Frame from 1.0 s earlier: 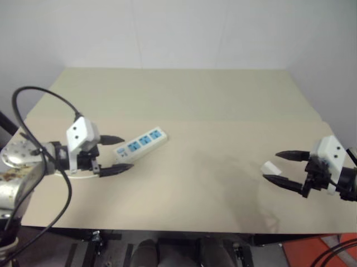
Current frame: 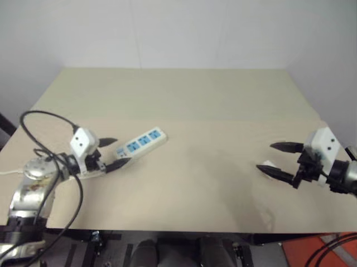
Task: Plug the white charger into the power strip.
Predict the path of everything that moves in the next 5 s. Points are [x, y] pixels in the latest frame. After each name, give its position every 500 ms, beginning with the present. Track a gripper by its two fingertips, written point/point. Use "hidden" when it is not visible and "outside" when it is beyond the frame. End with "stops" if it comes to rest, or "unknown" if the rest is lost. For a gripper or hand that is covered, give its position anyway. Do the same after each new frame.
white power strip with blue sockets: [140, 146] [141, 146] [142, 147] [143, 147] [175, 162] [196, 171] stops
white charger: [272, 171] [272, 171] [272, 171] [272, 171] [272, 171] [272, 171] [272, 171] [273, 171] [273, 171] [237, 163] [200, 156]
left gripper: [118, 140]/[132, 159] [120, 143]/[134, 160] [123, 145]/[137, 161] [126, 146]/[139, 161] [158, 155]/[165, 176] [180, 160]/[182, 181] [178, 161]/[181, 182] [180, 160]/[182, 182] [180, 160]/[183, 182] [179, 160]/[181, 182] [177, 160]/[180, 181]
right gripper: [270, 145]/[256, 166] [268, 140]/[253, 161] [266, 138]/[251, 159] [265, 136]/[249, 157] [268, 136]/[253, 156] [278, 136]/[261, 155] [280, 145]/[262, 159] [269, 165]/[261, 174] [265, 166]/[259, 172] [229, 158]/[224, 165] [194, 150]/[190, 158]

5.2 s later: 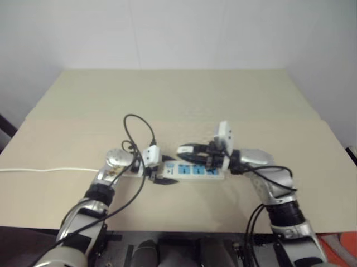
white charger: [186, 152] [181, 154] [179, 155] [177, 156] [180, 158] [186, 161] [184, 162] [181, 162] stops
right gripper: [180, 146]/[176, 155] [175, 149]/[172, 157] [174, 149]/[170, 158] [172, 150]/[168, 159] [175, 151]/[171, 160] [181, 153]/[177, 163] [179, 154]/[176, 164] [176, 155]/[173, 165] [176, 155]/[173, 165] [176, 155]/[172, 168] [179, 155]/[174, 173]

